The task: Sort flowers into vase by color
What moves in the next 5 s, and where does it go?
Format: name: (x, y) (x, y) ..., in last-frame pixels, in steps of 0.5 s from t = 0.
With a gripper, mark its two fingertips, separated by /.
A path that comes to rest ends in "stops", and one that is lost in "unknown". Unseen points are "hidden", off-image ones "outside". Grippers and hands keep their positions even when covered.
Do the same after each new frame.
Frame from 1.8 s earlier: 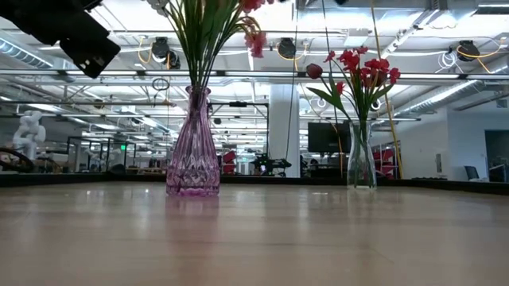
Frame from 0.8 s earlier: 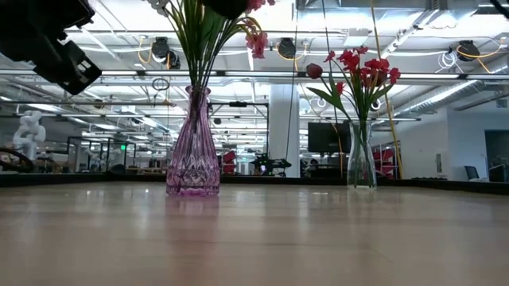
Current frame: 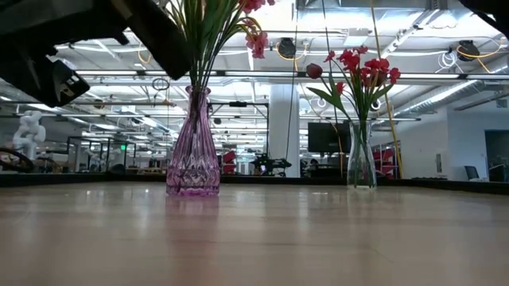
red artificial flower bunch: hidden hidden hidden hidden hidden (113, 208) (274, 135) (390, 176) (392, 188) (398, 175) (396, 179)
robot's left gripper: (54, 106)/(34, 94) (69, 108)/(53, 98) (74, 108)/(60, 99) (77, 109)/(64, 100) (77, 109)/(64, 100) (78, 109)/(64, 100) (75, 108)/(61, 99) (72, 108)/(57, 99) (72, 108)/(57, 99) (99, 91)/(88, 81) (108, 87)/(99, 77)
robot's right gripper: outside outside outside outside outside (18, 242)/(22, 242) (348, 69)/(348, 69) outside (494, 191)/(494, 191) (466, 174)/(468, 175) (475, 176)/(480, 182)

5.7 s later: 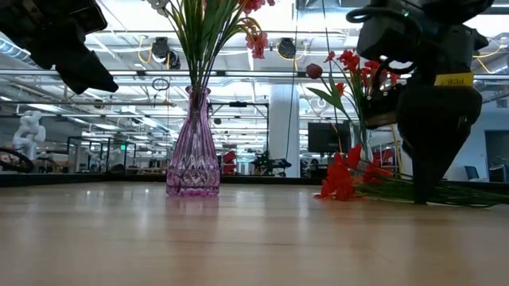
red artificial flower bunch: (394, 184) (385, 109) (375, 43) (363, 23) (363, 42) (355, 76) (349, 88) (350, 92) (354, 93) (358, 94) (360, 94)
robot's left gripper: (116, 88)/(110, 79) (118, 89)/(112, 81) (118, 89)/(112, 81) (121, 89)/(116, 81) (122, 88)/(117, 80) (122, 88)/(117, 80) (121, 88)/(117, 80) (121, 88)/(117, 81) (122, 88)/(117, 80) (121, 89)/(117, 81) (127, 87)/(123, 82)
robot's right gripper: (423, 210)/(423, 211) (411, 171)/(411, 171) (368, 48)/(368, 48) (351, 30)/(351, 30) (359, 38)/(359, 38) (345, 76)/(345, 76) (337, 99)/(338, 99) (336, 97)/(341, 98) (345, 86)/(352, 89) (360, 55)/(363, 67) (437, 81)/(434, 90)

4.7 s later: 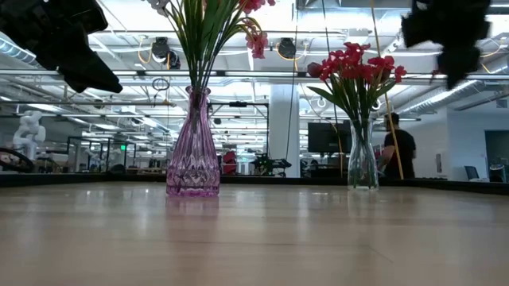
robot's left gripper: (121, 89)/(116, 81) (129, 86)/(126, 82) (128, 97)/(124, 93) (139, 60)/(133, 53) (141, 68)/(134, 59) (129, 72)/(121, 64) stops
robot's right gripper: (438, 78)/(438, 89) (392, 59)/(386, 70) (377, 79)/(370, 88) (400, 27)/(388, 42) (409, 19)/(396, 36) (422, 16)/(405, 33) (423, 77)/(410, 90) (418, 65)/(405, 75) (417, 66)/(405, 79) stops

